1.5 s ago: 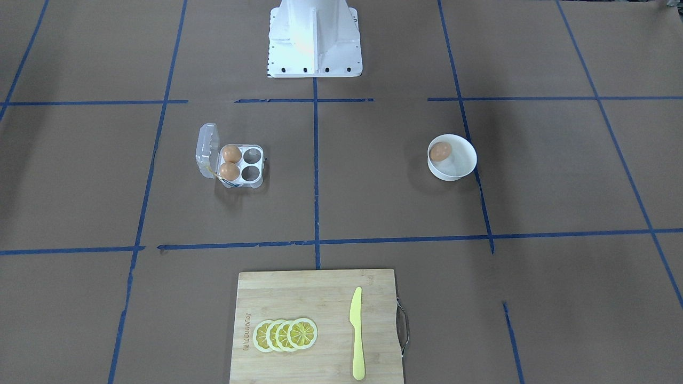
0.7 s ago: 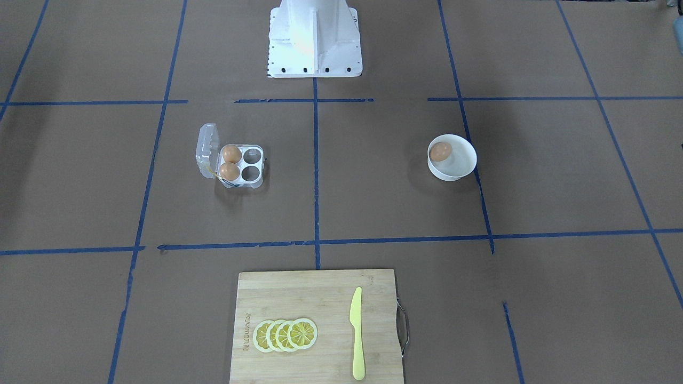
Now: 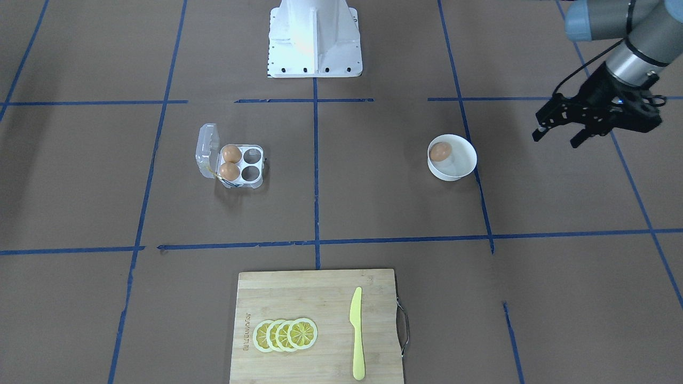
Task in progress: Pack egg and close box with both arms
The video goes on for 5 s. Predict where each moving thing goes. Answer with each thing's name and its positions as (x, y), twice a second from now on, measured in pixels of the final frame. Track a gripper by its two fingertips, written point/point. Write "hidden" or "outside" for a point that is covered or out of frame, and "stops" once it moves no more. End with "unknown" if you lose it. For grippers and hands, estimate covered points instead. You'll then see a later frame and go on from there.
brown egg: (440, 151) (440, 151) (440, 151) (440, 151) (440, 151) (440, 150) (441, 148) (440, 146) (437, 143) (434, 141) (368, 137)
robot's left gripper: (571, 146)/(535, 140) (507, 141)/(475, 137) (480, 151)/(449, 146) (468, 153)/(438, 149) (462, 153)/(433, 149) (460, 153)/(433, 149) (455, 153)/(428, 149) (453, 154)/(430, 150) (453, 152)/(431, 149) (453, 147)/(429, 143) (387, 144)/(363, 138)

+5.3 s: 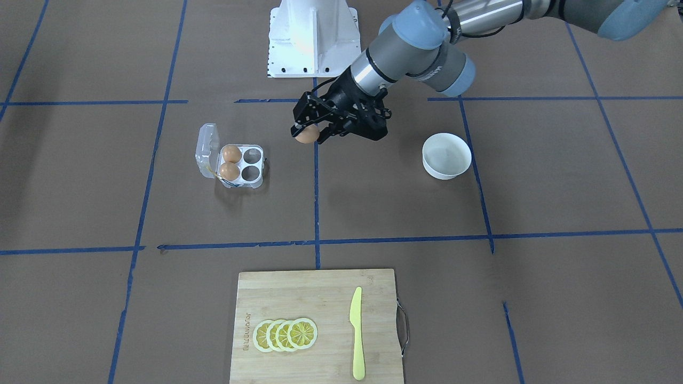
brown egg: (307, 134) (278, 141) (249, 148) (245, 156) (247, 164) (249, 172) stops
robot's left gripper: (319, 141)/(296, 135) (264, 148)/(242, 140) (253, 153)/(231, 146) (264, 162)/(234, 154) (282, 165)/(248, 157) (351, 153)/(316, 149) (432, 148)/(395, 151) (530, 168)/(488, 170) (588, 182)/(543, 182) (601, 185)/(557, 185) (659, 182)/(611, 178)
robot's right gripper: outside outside outside outside outside outside (113, 144)/(98, 146) (168, 136)/(168, 136) (239, 142)/(239, 142) (292, 139)/(283, 142) (277, 145)/(240, 149)

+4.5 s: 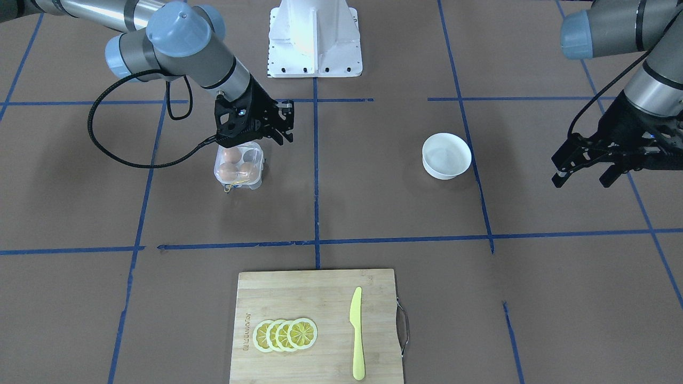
robot's left gripper: (602, 185)/(557, 184) (661, 182)/(613, 178) outside/(682, 179) outside outside outside outside outside outside stops
robot's right gripper: (293, 139)/(283, 142) (276, 145)/(238, 149) (166, 161)/(118, 166) outside outside outside outside stops

